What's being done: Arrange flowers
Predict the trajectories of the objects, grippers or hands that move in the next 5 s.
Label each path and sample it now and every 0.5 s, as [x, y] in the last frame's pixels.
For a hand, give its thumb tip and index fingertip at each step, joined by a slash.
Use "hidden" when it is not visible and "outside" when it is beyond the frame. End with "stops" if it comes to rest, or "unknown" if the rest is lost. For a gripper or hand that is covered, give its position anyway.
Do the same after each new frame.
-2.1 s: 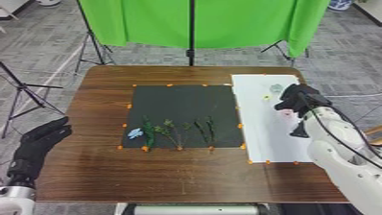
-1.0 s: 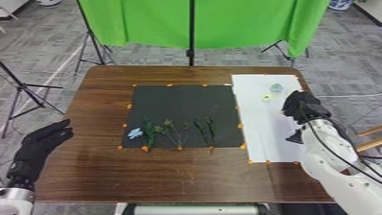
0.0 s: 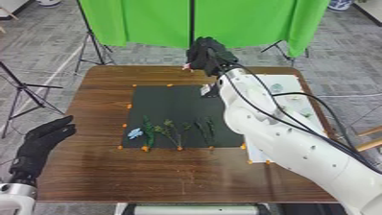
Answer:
pink flower: [189, 66] [150, 88] [139, 103] [141, 107] [142, 112] [144, 112] stops
left hand: [75, 130]/[72, 118] [79, 128]/[77, 115] [85, 124]/[82, 111] [90, 122]/[87, 110] [91, 122]/[89, 110] [92, 121]/[90, 109] [92, 123]/[89, 110] [89, 126]/[86, 113] [85, 129]/[82, 117] [83, 131]/[81, 119] [83, 132]/[80, 120]
right hand: [190, 66]/[188, 60] [153, 88]/[150, 83] [143, 104]/[137, 99] [144, 107]/[139, 103] [146, 112]/[141, 107] [147, 113]/[143, 108] [146, 113]/[141, 106] [143, 105]/[141, 91] [201, 68]/[209, 47] [247, 79]/[256, 62] [285, 104]/[293, 94]

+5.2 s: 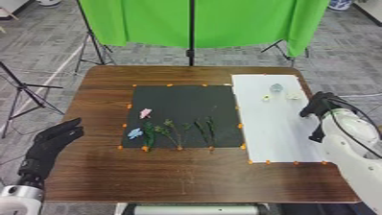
pale blue-white flower: [306, 113] [273, 93] [241, 74] [167, 100] [155, 115] [157, 120] [159, 122] [161, 124] [162, 124] stops
right hand: [301, 115]/[308, 107] [270, 95]/[275, 87] [240, 76]/[241, 67] [167, 102]/[165, 93] [156, 117]/[152, 109] [159, 121]/[154, 112] [162, 123]/[157, 113] [165, 125]/[159, 115] [178, 88]/[184, 67] [221, 95]/[228, 81] [251, 98]/[258, 89]

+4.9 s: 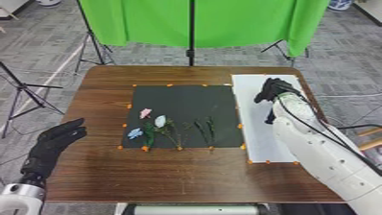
small white flower with dark centre: hidden hidden hidden [185, 90] [172, 120] [174, 121] [176, 122] [177, 125] stops
right hand: [255, 101]/[263, 91] [232, 88]/[236, 80] [208, 76]/[208, 68] [185, 88]/[183, 82] [173, 119]/[169, 114] [175, 120]/[171, 114] [178, 121]/[173, 115] [178, 123]/[172, 117] [193, 96]/[181, 87] [253, 75]/[241, 58] [283, 74]/[289, 65]

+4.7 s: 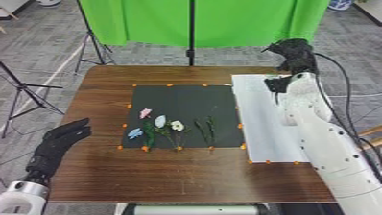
large cream flower: hidden [294, 94] [294, 94] [287, 88] [224, 75] [204, 101] [205, 108] [205, 113] [206, 117] [207, 120] [207, 121]
right hand: [277, 69]/[266, 49] [285, 79]/[296, 73] [288, 100]/[293, 92] [282, 90]/[287, 81] [223, 78]/[222, 68] [205, 102]/[199, 94] [206, 108]/[199, 101] [207, 112]/[200, 106] [209, 118]/[200, 111] [211, 112]/[202, 103] [228, 91]/[225, 79]

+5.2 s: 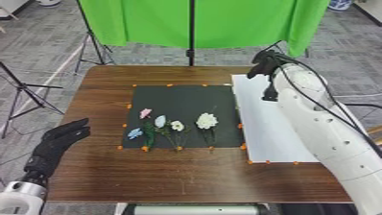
grey-teal flower: hidden [276, 88] hidden [270, 89] [245, 99] [227, 125] [225, 122] [223, 127] stops
left hand: [90, 133]/[88, 120] [91, 132]/[90, 120] [88, 134]/[90, 118] [86, 135]/[88, 119] [85, 135]/[88, 119] [86, 134]/[89, 118] [87, 133]/[90, 118] [87, 133]/[90, 118] [87, 133]/[90, 117] [95, 125]/[97, 110] [97, 113]/[101, 96]
right hand: [248, 76]/[253, 62] [266, 90]/[274, 78] [273, 97]/[270, 90] [270, 93]/[269, 86] [245, 102]/[244, 94] [228, 128]/[226, 120] [225, 125]/[226, 117] [222, 125]/[224, 116] [240, 122]/[227, 108] [262, 84]/[276, 61] [322, 110]/[288, 89]

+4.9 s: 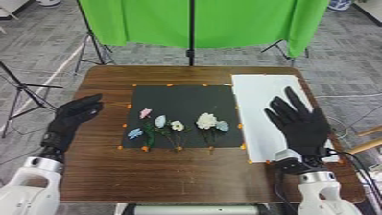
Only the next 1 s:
right hand: [321, 110]/[288, 89] [326, 112]/[290, 90] [334, 102]/[296, 79]

